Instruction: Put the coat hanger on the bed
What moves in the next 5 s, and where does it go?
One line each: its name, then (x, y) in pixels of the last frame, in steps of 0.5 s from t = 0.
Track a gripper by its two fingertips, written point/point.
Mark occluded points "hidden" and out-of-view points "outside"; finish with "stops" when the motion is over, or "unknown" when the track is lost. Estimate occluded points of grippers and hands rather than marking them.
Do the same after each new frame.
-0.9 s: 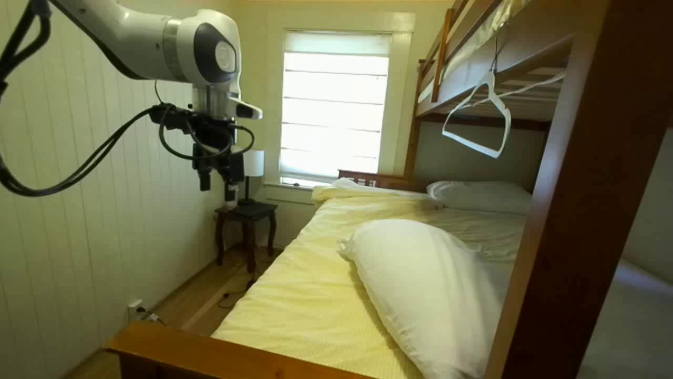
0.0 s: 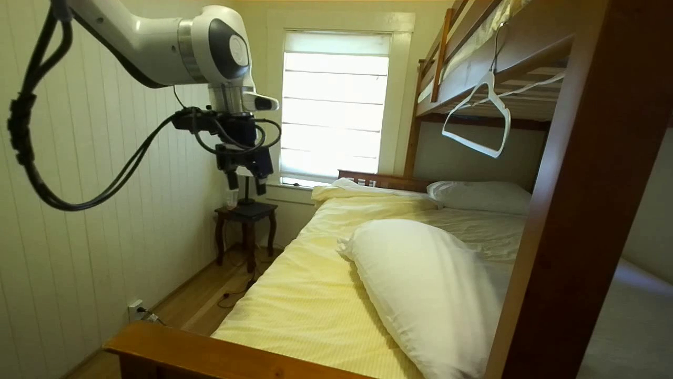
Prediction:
gripper: (262, 194)/(236, 189) (323, 154)/(294, 161) (380, 125)/(352, 138) (385, 123)/(356, 138) (453, 77)/(418, 106) (498, 66)/(460, 102) (506, 74)/(474, 107) (508, 88)/(484, 112) (508, 86)/(487, 108) (509, 88)/(492, 110) (501, 96)/(497, 102)

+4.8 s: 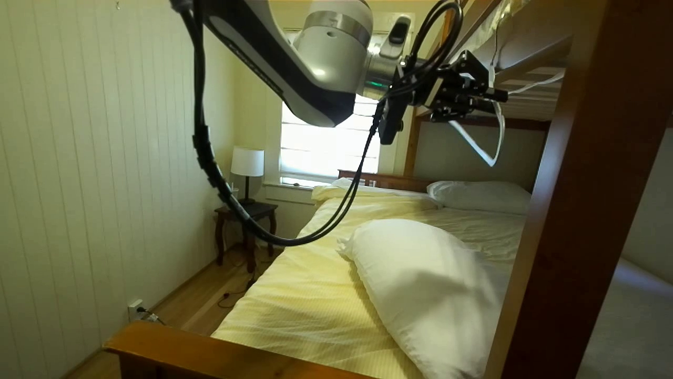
white coat hanger: (478, 112) (468, 109) (454, 107) (428, 118) (392, 169) (354, 218) (330, 243) (323, 265) (338, 284) (351, 292) (353, 292)
gripper: (504, 96)/(496, 106) (501, 90)/(497, 96) (469, 96)/(465, 101) (445, 110)/(441, 115) (401, 174)/(397, 177) (359, 231)/(354, 232) (345, 245)/(340, 246) (334, 271)/(329, 272) (347, 290)/(343, 291) (361, 302)/(356, 302) (374, 296)/(358, 300)

